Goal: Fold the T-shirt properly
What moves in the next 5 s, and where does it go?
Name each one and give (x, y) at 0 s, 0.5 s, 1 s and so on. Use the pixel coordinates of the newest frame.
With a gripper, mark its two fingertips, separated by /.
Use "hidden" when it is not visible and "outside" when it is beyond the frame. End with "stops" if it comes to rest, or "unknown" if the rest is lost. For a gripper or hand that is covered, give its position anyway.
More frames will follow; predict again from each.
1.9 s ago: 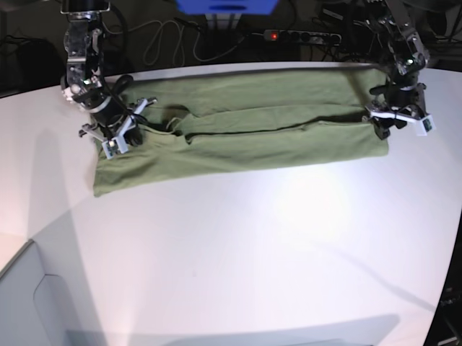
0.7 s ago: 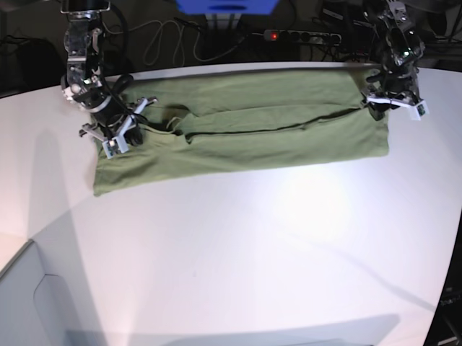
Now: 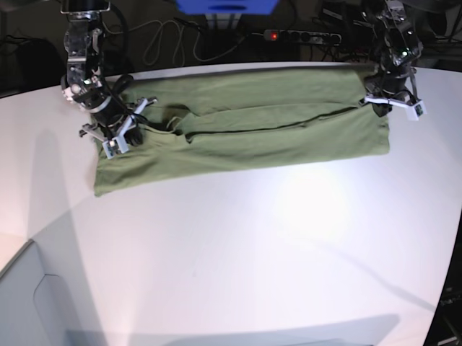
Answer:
green T-shirt: (238, 125) (227, 127) (211, 129) (198, 130) (195, 129) stops
robot's left gripper: (394, 110)/(392, 111) (380, 137)/(378, 138) (287, 141)/(284, 141) (246, 142)/(243, 142) (231, 141)/(228, 141) (239, 143)/(219, 139) (249, 137)/(223, 132) (221, 127)/(198, 118) (194, 124)/(172, 109) (266, 141)/(242, 132) (343, 146)/(320, 148)
robot's right gripper: (133, 146)/(132, 146) (133, 146)/(132, 146) (132, 146)/(132, 146) (132, 146)/(132, 147) (132, 146)/(131, 146) (131, 146)/(129, 147) (139, 155)/(115, 165) (123, 159)/(98, 166) (123, 156)/(99, 163) (103, 146)/(73, 146) (105, 144)/(78, 143)

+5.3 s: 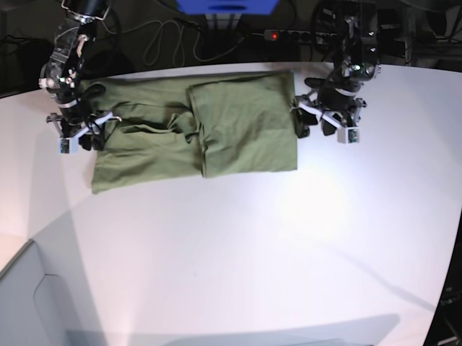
green T-shirt: (194, 128) (193, 128) (193, 128) (193, 128) (193, 127) (192, 126) (195, 125) (206, 126) (232, 125) (240, 124) (242, 124)
robot's left gripper: (337, 136)/(314, 138) (328, 138)/(305, 142) (328, 138)/(305, 141) (328, 137)/(305, 140) (327, 136)/(305, 140) (327, 137)/(305, 140) (309, 140)/(286, 142) (308, 141)/(286, 143) (308, 141)/(286, 144) (308, 142)/(286, 144) (319, 136)/(296, 139)
robot's right gripper: (97, 144)/(87, 144) (106, 143)/(93, 142) (107, 147)/(78, 148) (121, 146)/(92, 146) (119, 140)/(91, 140) (107, 136)/(105, 136) (110, 149)/(108, 149) (160, 156)/(158, 157) (238, 143)/(237, 144) (255, 140)/(254, 141) (255, 140)/(254, 141)

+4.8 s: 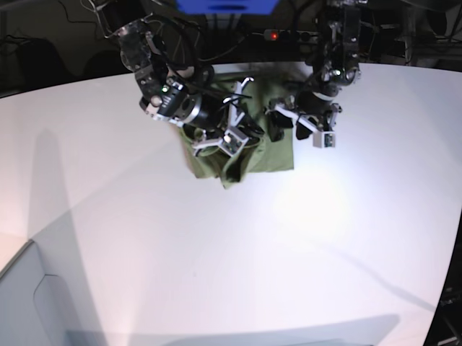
green T-shirt: (241, 124) (244, 124) (256, 123) (260, 123) stops
robot's left gripper: (310, 134)/(288, 136) (367, 127)/(344, 133) (377, 115)/(356, 122) (346, 126)/(325, 131) (346, 126)/(325, 131) (350, 125)/(329, 130) (386, 121)/(365, 128) (411, 116)/(391, 125) (410, 112)/(389, 122) (409, 113)/(389, 122) (410, 117)/(390, 126)
robot's right gripper: (254, 142)/(253, 143) (260, 141)/(259, 142) (277, 143)/(276, 144) (277, 142)/(275, 143) (286, 141)/(285, 142) (290, 131)/(275, 150) (251, 151)/(231, 170) (247, 144)/(223, 164) (248, 148)/(237, 159) (255, 141)/(254, 142) (298, 93)/(297, 94)

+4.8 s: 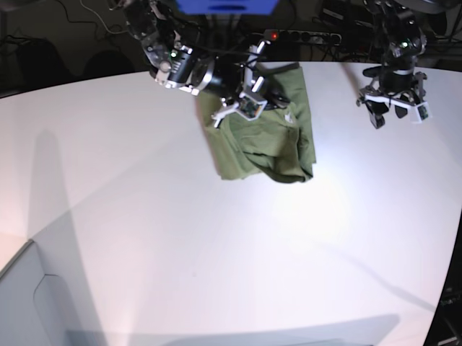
green T-shirt: (260, 122) (263, 120) (263, 118) (263, 118) (263, 118) (265, 116) (267, 123) (230, 136) (200, 129) (179, 120) (183, 121)
robot's left gripper: (410, 113)/(390, 123) (411, 116)/(391, 126) (411, 116)/(391, 126) (418, 126)/(397, 137) (346, 116)/(323, 126) (331, 114)/(314, 121) (321, 123)/(319, 124) (272, 157)/(271, 157) (214, 177)/(213, 175) (180, 154)/(180, 153) (194, 195)/(185, 171)
robot's right gripper: (280, 111)/(279, 113) (308, 76)/(307, 78) (310, 63)/(300, 89) (271, 113)/(251, 139) (218, 136)/(194, 155) (204, 138)/(179, 156) (154, 147)/(127, 160) (69, 148)/(42, 148) (30, 128)/(5, 122) (35, 120)/(11, 113) (43, 121)/(19, 114)

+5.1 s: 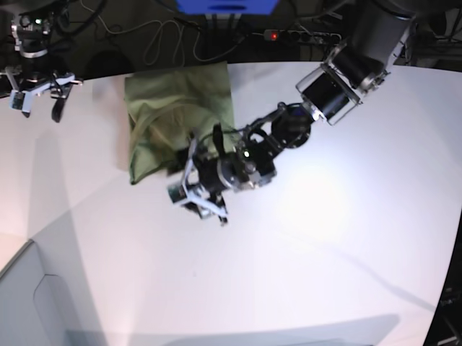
robot's left gripper: (192, 210)/(181, 186) (307, 226)/(282, 213) (386, 164)/(363, 165) (384, 166)/(361, 167) (387, 163)/(364, 165) (408, 145)/(386, 149) (423, 105)/(402, 110) (406, 65)/(400, 67) (352, 18)/(352, 18) (305, 4)/(305, 4) (304, 12)/(304, 12)
robot's right gripper: (49, 121)/(24, 115) (102, 129)/(77, 130) (113, 110)/(112, 110) (120, 102)/(119, 102) (133, 89)/(131, 89) (145, 101)/(143, 102) (159, 88)/(158, 88) (153, 73)/(152, 73) (141, 27)/(140, 27) (179, 14)/(178, 14) (153, 28)/(152, 28)

